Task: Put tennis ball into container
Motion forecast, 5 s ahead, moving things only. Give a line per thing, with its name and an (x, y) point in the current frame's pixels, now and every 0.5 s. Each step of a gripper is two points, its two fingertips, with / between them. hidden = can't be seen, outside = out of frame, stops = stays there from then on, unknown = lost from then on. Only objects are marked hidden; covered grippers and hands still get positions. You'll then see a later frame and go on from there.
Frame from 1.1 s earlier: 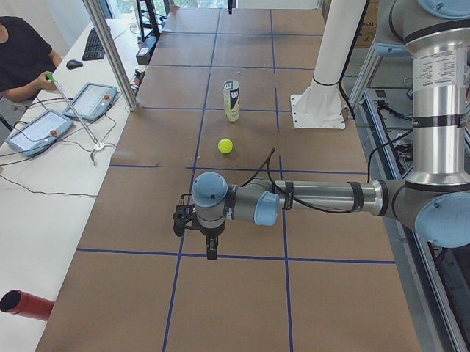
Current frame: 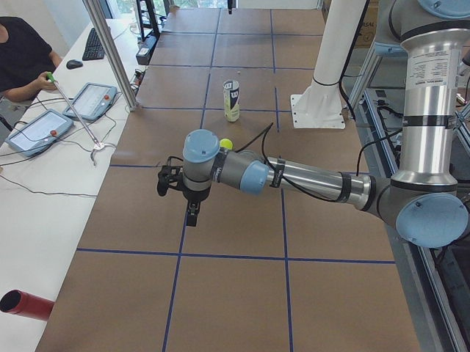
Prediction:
yellow tennis ball: (225, 146) (225, 146) (225, 146) (225, 146) (225, 146) (225, 146) (227, 143) (229, 139) (230, 128) (230, 107) (229, 87)
black robot gripper: (191, 226)/(194, 216) (199, 188)/(201, 180) (208, 151)/(209, 144) (212, 148)/(213, 140) (215, 152)/(216, 144) (220, 151)/(221, 144) (223, 147)/(224, 141) (226, 143)/(227, 137) (228, 131)/(228, 126) (228, 111)/(228, 106) (228, 91)/(228, 85)

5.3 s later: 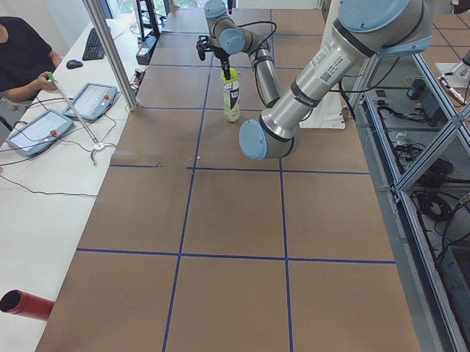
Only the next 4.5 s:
yellow tennis ball: (229, 75) (230, 79) (231, 83) (231, 88) stops
black robot gripper: (228, 78)/(228, 73) (229, 80)/(229, 75) (231, 81)/(231, 77) (232, 83)/(232, 78) (212, 121)/(211, 116) (190, 163)/(189, 157) (198, 206)/(196, 199) (207, 249)/(204, 242) (212, 265)/(211, 258) (215, 271)/(218, 264)

